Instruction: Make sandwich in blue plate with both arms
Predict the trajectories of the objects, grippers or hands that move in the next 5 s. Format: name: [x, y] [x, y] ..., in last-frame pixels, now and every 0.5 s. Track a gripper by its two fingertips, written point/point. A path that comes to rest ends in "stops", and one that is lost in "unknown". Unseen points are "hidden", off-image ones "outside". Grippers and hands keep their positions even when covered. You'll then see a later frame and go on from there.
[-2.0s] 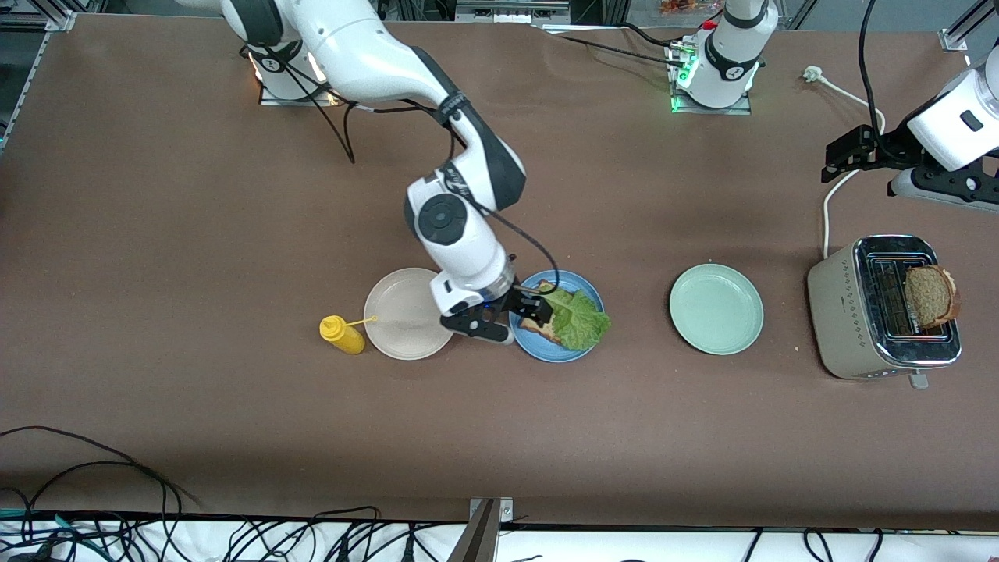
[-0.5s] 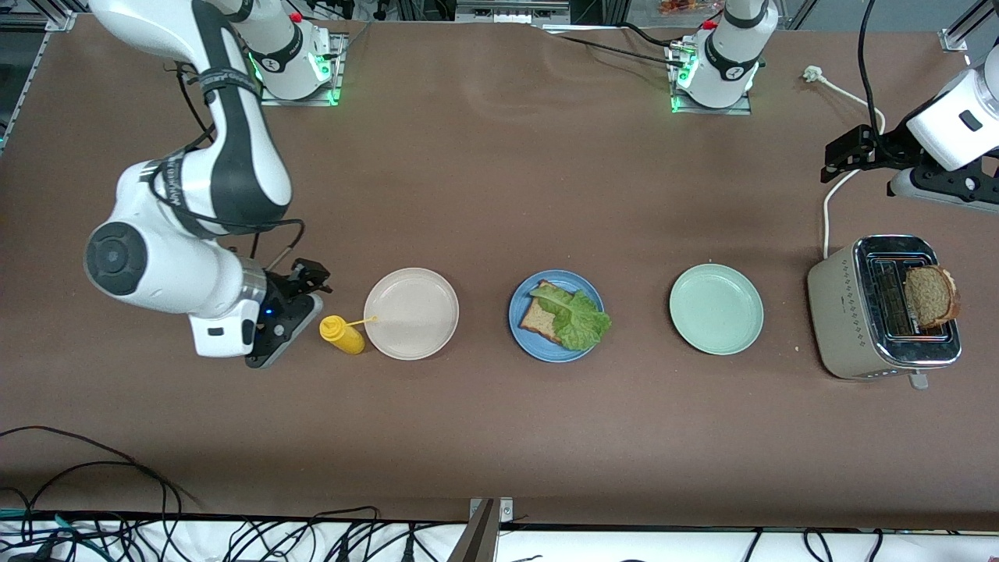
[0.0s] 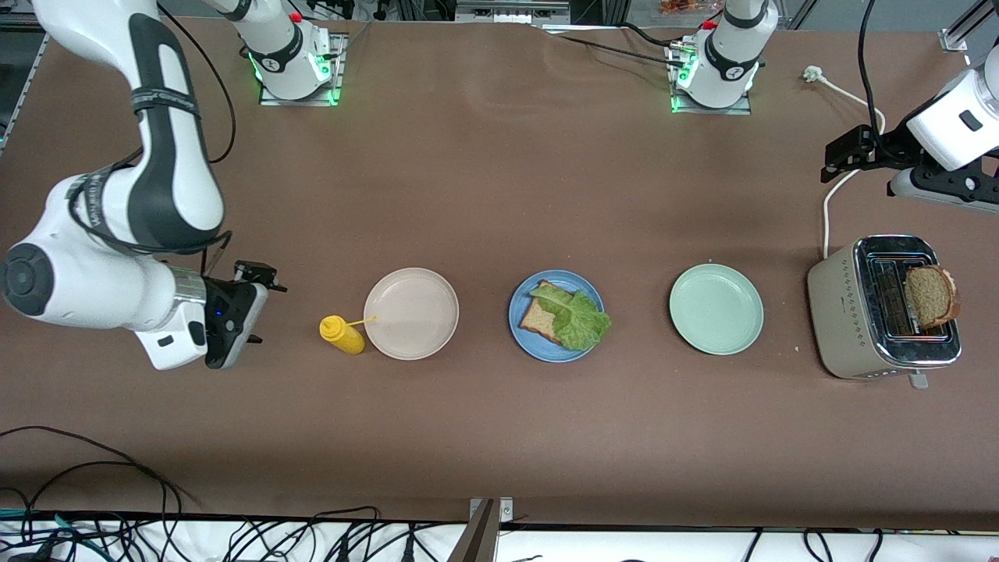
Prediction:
yellow mustard bottle: [342, 334] [342, 334] [342, 334] [342, 334] [342, 334] [342, 334] [342, 334] [343, 337] [334, 339] [322, 339] [338, 341]
robot's right gripper: [257, 337]/[280, 291] [255, 343]/[262, 293] [276, 349]/[277, 303] [309, 345]/[306, 302] [325, 347]/[323, 305] [346, 354]/[346, 312] [351, 357]/[352, 321] [356, 348]/[357, 337] [343, 352]/[343, 341] [321, 346]/[322, 335] [320, 341]/[323, 331]

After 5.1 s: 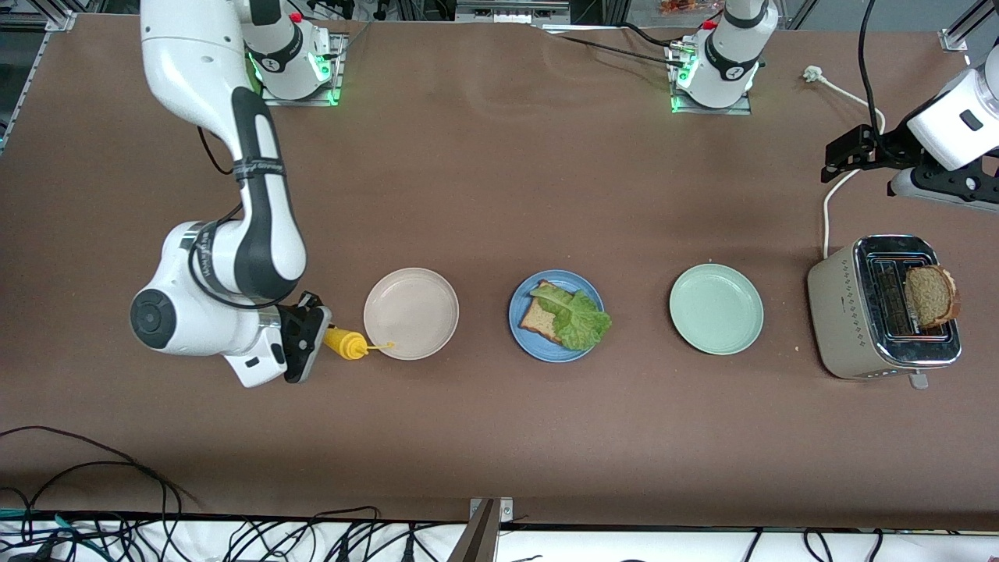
yellow mustard bottle: [342, 342] [389, 317] [417, 296] [444, 275] [468, 256] [465, 259] [468, 261] [471, 262] [474, 266] [464, 284] [442, 307]
robot's left gripper: [825, 176]/[886, 189] [825, 176]/[886, 189] [825, 176]/[886, 189] [824, 176]/[885, 189] [824, 176]/[885, 189] [823, 173]/[883, 186] [814, 160]/[873, 174] [808, 153]/[867, 168] [807, 148]/[866, 164] [799, 177]/[857, 192] [790, 190]/[848, 201]
robot's right gripper: [323, 337]/[327, 327] [352, 307]/[359, 298] [403, 271]/[410, 263] [430, 252]/[436, 245] [438, 251]/[442, 244] [434, 256]/[439, 249] [437, 258]/[441, 251] [436, 260]/[441, 253] [448, 260]/[452, 253] [435, 279]/[441, 271] [412, 301]/[419, 293]

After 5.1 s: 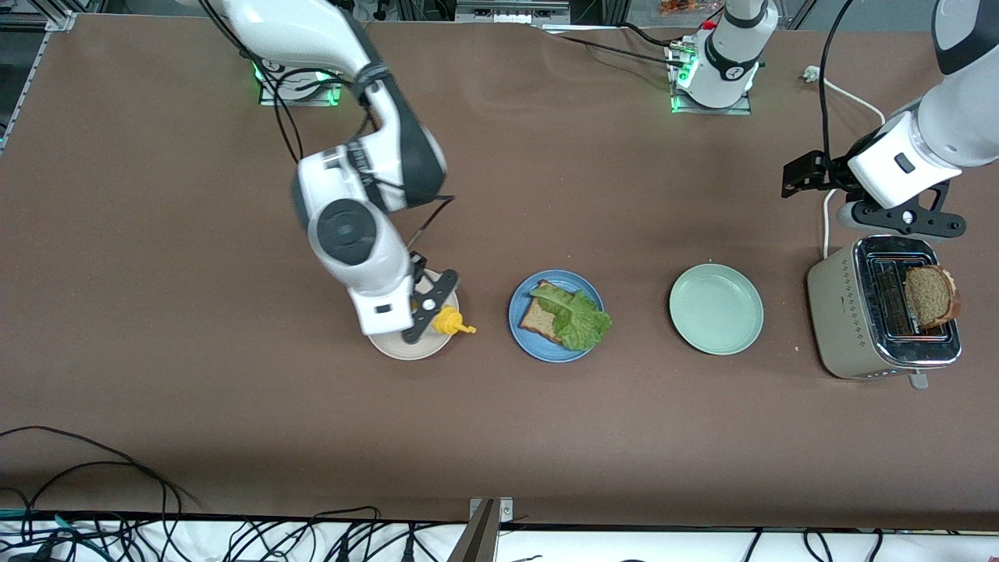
yellow mustard bottle: [435, 314] [391, 319] [347, 325] [311, 329] [314, 327] stops
robot's left gripper: [786, 191]/[844, 201] [782, 191]/[841, 200] [781, 200]/[839, 208] [784, 211]/[842, 218] [785, 211]/[844, 217] [789, 210]/[849, 216] [792, 210]/[852, 216] [797, 212]/[858, 216] [808, 213]/[871, 217] [816, 214]/[879, 217] [887, 237]/[955, 231]
robot's right gripper: [400, 305]/[407, 296] [360, 325]/[365, 314] [329, 329]/[332, 318] [311, 331]/[312, 320] [327, 332]/[326, 321] [333, 332]/[332, 322] [330, 332]/[330, 322] [329, 340]/[328, 316] [315, 351]/[314, 310] [291, 355]/[290, 313] [252, 358]/[257, 314]

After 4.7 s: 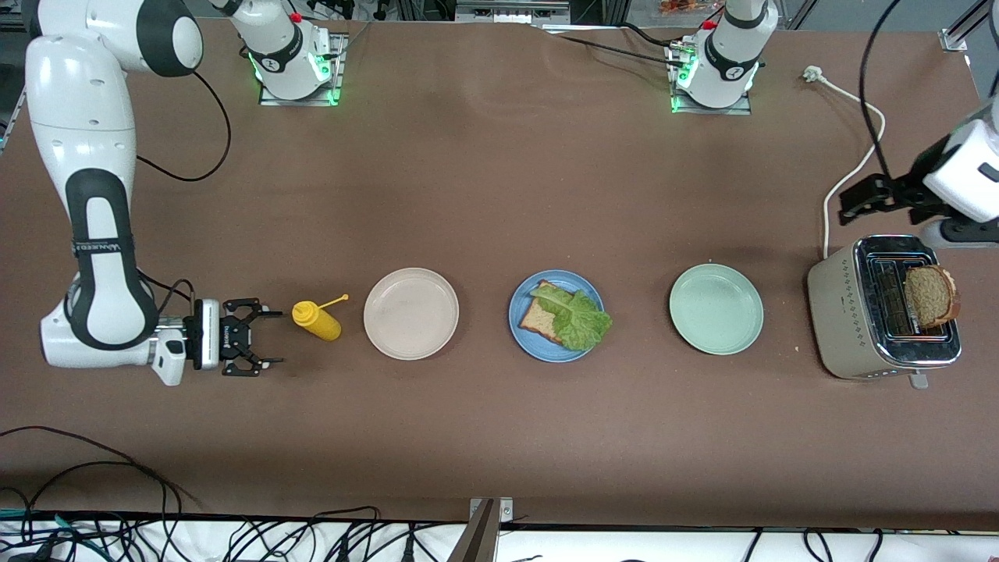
toasted bread slice: [929, 297] [929, 297] [929, 297] [928, 297] [926, 297] [928, 297] [948, 285] [928, 263] [792, 269] [670, 268] [602, 295]
robot's left gripper: [838, 217]/[902, 218] [918, 253]/[985, 249] [967, 275]/outside [931, 294]/[977, 295] [932, 297]/[947, 298] [937, 297]/[942, 297] [972, 282]/[977, 282] [968, 254]/[973, 255] [809, 262]/[813, 263] [688, 260]/[691, 262] [610, 300]/[612, 301]
robot's right gripper: [281, 357]/[281, 315] [228, 357]/[239, 312] [187, 347]/[212, 306] [149, 319]/[189, 287] [132, 278]/[185, 255] [90, 230]/[151, 216] [54, 223]/[118, 213] [34, 220]/[101, 213] [30, 211]/[99, 204] stops

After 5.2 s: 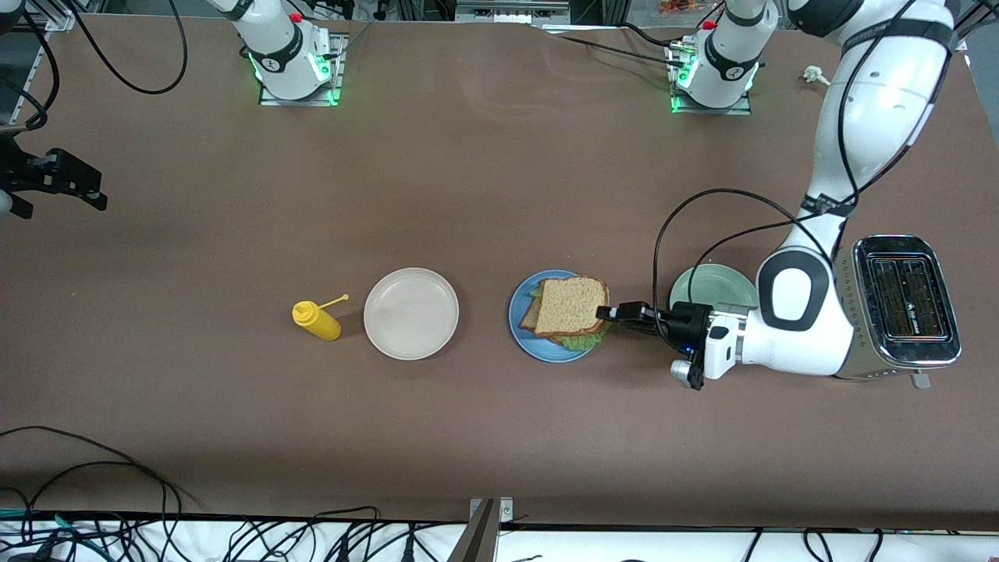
robot's left gripper: [598, 310]/[599, 311] [587, 307]/[588, 308] [595, 308]/[596, 311] [610, 310]/[616, 325] [645, 309]/[666, 328] [721, 293]/[764, 311] [802, 219]/[867, 231] [769, 163]/[837, 174] [803, 163]/[872, 168] [821, 166]/[888, 168] [816, 164]/[884, 167]
robot's right gripper: [32, 212]/[101, 205] [34, 213]/[103, 206] [35, 214]/[103, 207] [36, 215]/[104, 208] [36, 215]/[104, 208] [37, 216]/[105, 209] [54, 218]/[119, 210] [55, 219]/[120, 210] [55, 219]/[119, 210] [58, 220]/[122, 211] [50, 220]/[115, 211]

